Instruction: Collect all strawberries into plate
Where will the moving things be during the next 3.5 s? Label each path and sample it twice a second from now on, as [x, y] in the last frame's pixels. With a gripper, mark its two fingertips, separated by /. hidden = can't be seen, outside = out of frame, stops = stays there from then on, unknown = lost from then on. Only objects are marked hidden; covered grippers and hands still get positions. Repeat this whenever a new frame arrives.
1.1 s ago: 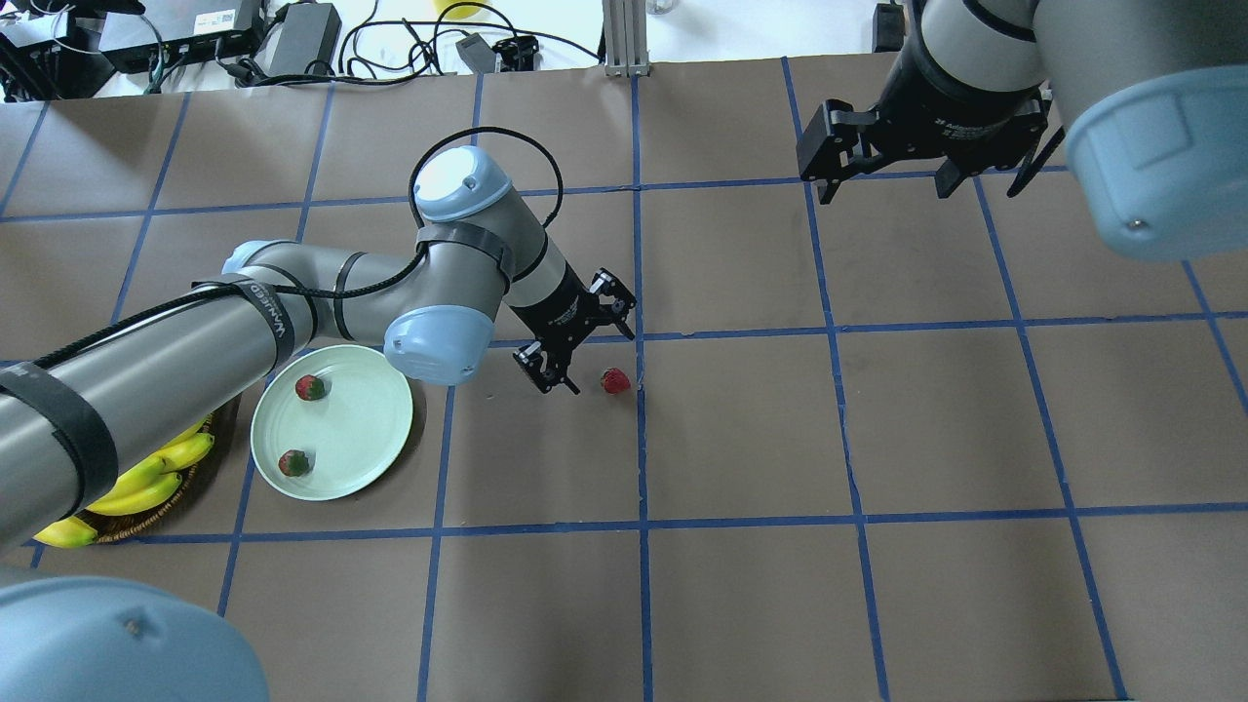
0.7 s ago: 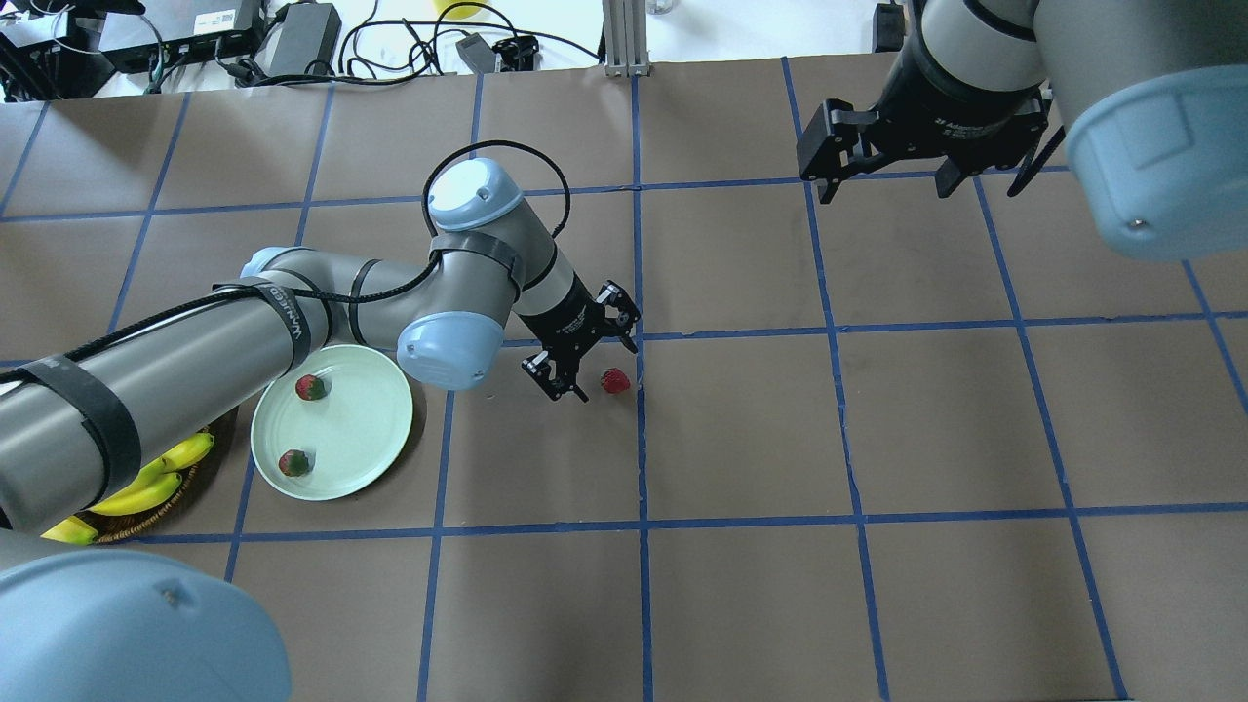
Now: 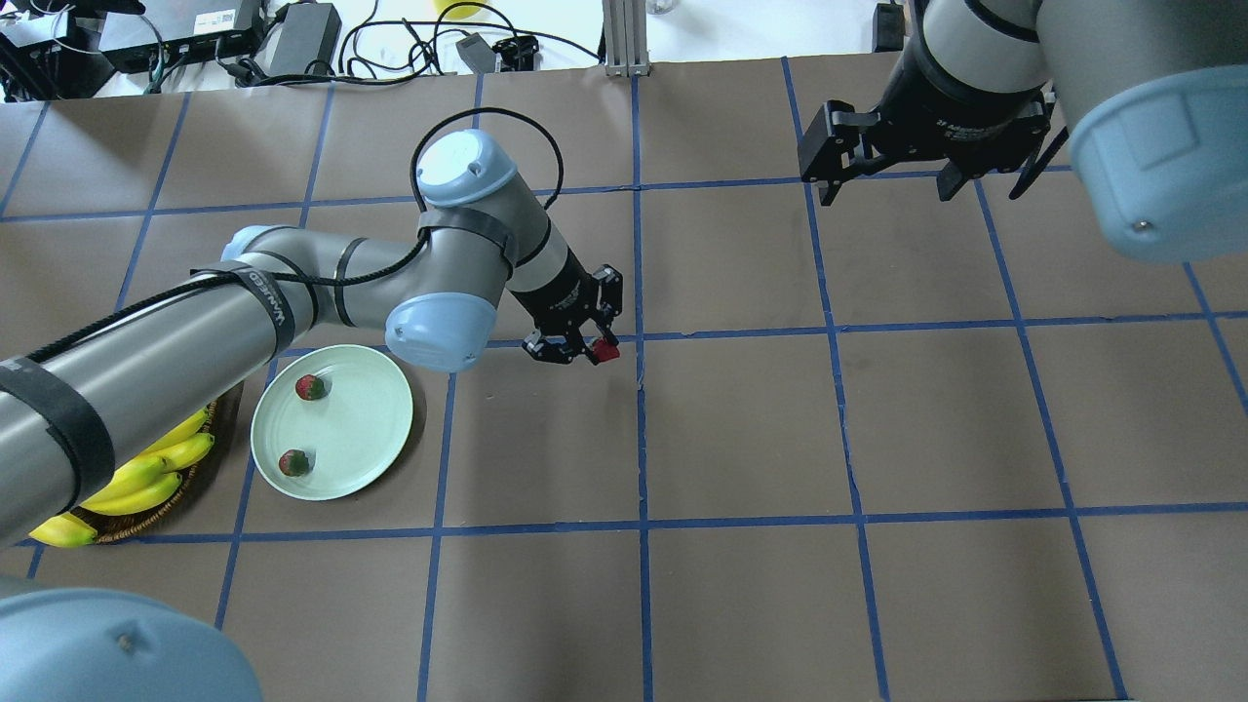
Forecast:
red strawberry: [603, 349] [494, 342] [385, 335] [360, 358] [359, 390] [359, 404] stops
robot's left gripper: [590, 352]/[606, 336] [463, 300]/[483, 287] [344, 341]/[369, 335] [312, 385]/[348, 378] [261, 315]/[340, 299] [237, 231]/[328, 213] [266, 219]/[368, 209] [268, 236]/[370, 228]

